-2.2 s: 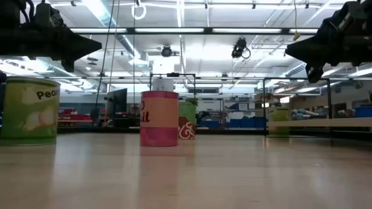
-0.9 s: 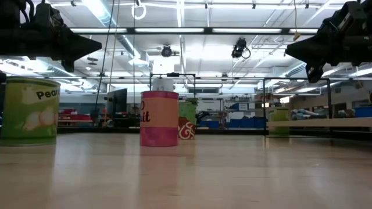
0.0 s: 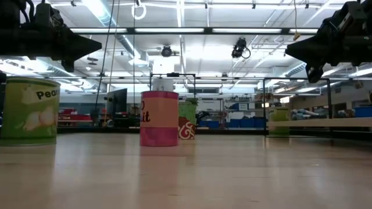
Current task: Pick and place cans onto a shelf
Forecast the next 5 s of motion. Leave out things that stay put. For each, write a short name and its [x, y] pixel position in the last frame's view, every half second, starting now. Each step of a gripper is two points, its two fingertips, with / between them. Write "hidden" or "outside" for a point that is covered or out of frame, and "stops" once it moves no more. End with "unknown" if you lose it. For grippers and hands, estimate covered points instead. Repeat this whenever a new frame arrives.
green fruit can: [279, 122] [279, 122] [279, 122] [279, 122] [279, 122] [279, 122] [279, 122] [280, 122] [279, 122] [271, 100] [277, 69]
robot's right gripper: [285, 50]/[284, 53] [285, 50]/[284, 53] [285, 32]/[284, 36] [271, 2]/[271, 7] [233, 20]/[241, 28] [239, 54]/[258, 58] [256, 94]/[276, 94] [268, 111]/[291, 110] [266, 116]/[287, 117] [256, 96]/[274, 99] [270, 36]/[289, 42]

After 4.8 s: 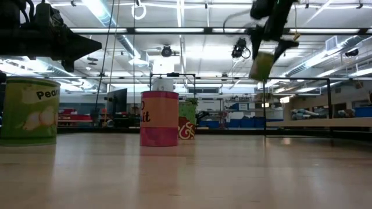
green fruit can: [262, 67] [301, 73] [333, 81] [333, 98] [330, 99] stops
robot's right gripper: [253, 58]/[270, 64] [294, 31]/[316, 37] [316, 81]/[340, 80] [319, 92]/[344, 90] [314, 93]/[341, 92] [313, 94]/[342, 93] [312, 67]/[340, 66] [251, 48]/[273, 59] [189, 52]/[209, 68] [168, 74]/[189, 82] [168, 100]/[189, 103]

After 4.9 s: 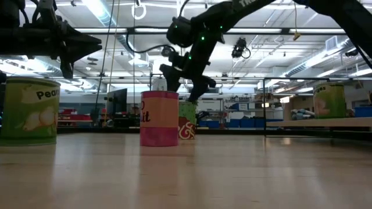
green fruit can: hidden hidden hidden hidden hidden [229, 69] [276, 75] [295, 89] [293, 100] stops
robot's left gripper: [102, 47]/[102, 42] [102, 48]/[101, 41] [102, 51]/[102, 44] [102, 51]/[102, 44] [102, 51]/[102, 45] [102, 51]/[102, 44] [102, 50]/[102, 44] [102, 50]/[102, 44] [102, 47]/[102, 41] [102, 47]/[101, 40] [101, 31]/[99, 23]
robot's right gripper: [168, 100]/[188, 103] [169, 102]/[190, 106] [170, 101]/[191, 106] [164, 108]/[186, 113] [169, 104]/[188, 109] [224, 51]/[246, 54] [274, 54]/[301, 54] [281, 79]/[308, 82] [276, 91]/[302, 91] [278, 91]/[306, 90] [258, 58]/[281, 59]

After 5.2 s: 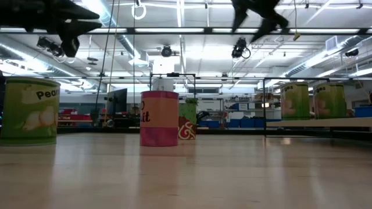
green pear can: [30, 111] [30, 111] [32, 111] [35, 111] [127, 112] [140, 112] [139, 112] [137, 112] [135, 112] [155, 96] [244, 35]
pink and orange fruit can: [159, 118] [159, 118] [159, 118] [159, 118] [166, 118] [172, 119] [172, 119] [173, 119] [174, 119] [176, 119] [177, 119]
robot's left gripper: [102, 25]/[100, 17] outside outside [19, 102]/[13, 103] [107, 111]/[100, 111] [78, 69]/[74, 67] [65, 32]/[63, 27] [70, 34]/[68, 30] [73, 34]/[71, 30] [73, 33]/[70, 30] [114, 17]/[114, 15]
robot's right gripper: [230, 35]/[249, 42] outside/[208, 14] outside outside outside [157, 11]/[156, 43] [133, 61]/[141, 80] [128, 71]/[140, 83] [120, 88]/[135, 100] [129, 69]/[138, 83] [236, 13]/[229, 30]

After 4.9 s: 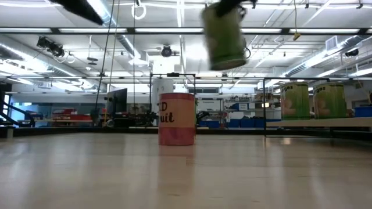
green pear can: [224, 37] [325, 27] [365, 62] [366, 67] [368, 73] [369, 79] stops
robot's left gripper: [104, 23]/[103, 21] [134, 7]/[137, 3] [135, 8]/[138, 3] [139, 10]/[142, 4] [139, 10]/[142, 4] [139, 9]/[142, 3] outside outside outside outside outside
robot's right gripper: [218, 18]/[213, 34] [329, 1]/[301, 27] outside/[347, 56] outside/[352, 62] outside/[348, 66] outside/[362, 73] outside/[344, 44] outside/[290, 23] outside/[244, 9] outside/[223, 18] outside/[221, 21]

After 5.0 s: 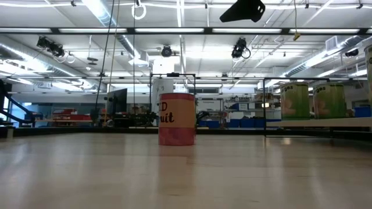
green pear can: hidden hidden hidden [214, 112] [213, 112] [213, 112] [216, 107] [232, 69] [315, 24] hidden hidden
robot's left gripper: outside [112, 103]/[85, 101] [180, 82]/[184, 80] [134, 49]/[129, 47] [133, 44]/[128, 43] [139, 49]/[133, 50] [148, 48]/[144, 44] [149, 41]/[144, 34] [161, 24]/[167, 8] outside outside
robot's right gripper: outside/[221, 21] outside/[221, 17] [248, 6]/[235, 34] [223, 30]/[224, 53] [214, 59]/[222, 75] [200, 86]/[213, 98] [207, 93]/[221, 103] [218, 41]/[219, 60] outside/[299, 16] outside outside

